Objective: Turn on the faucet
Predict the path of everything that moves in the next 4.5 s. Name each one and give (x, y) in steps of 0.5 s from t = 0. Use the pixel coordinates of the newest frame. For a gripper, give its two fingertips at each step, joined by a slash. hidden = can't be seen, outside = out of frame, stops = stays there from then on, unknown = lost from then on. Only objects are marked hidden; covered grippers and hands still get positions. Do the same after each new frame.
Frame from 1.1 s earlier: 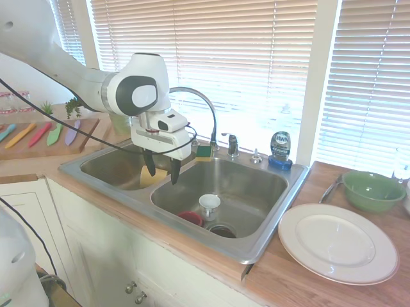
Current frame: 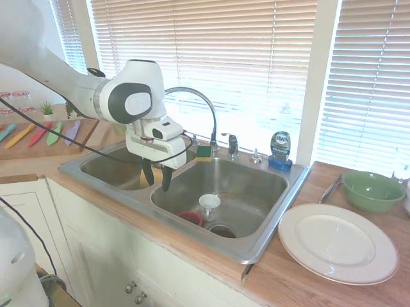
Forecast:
gripper: (168, 192)/(153, 185) (164, 190)/(157, 187) (184, 162)/(183, 162) (211, 150)/(211, 150) (225, 137)/(225, 137) (233, 130)/(233, 130) (230, 135)/(230, 135) (210, 153)/(210, 153) (186, 160)/(186, 160) (164, 179)/(160, 177)

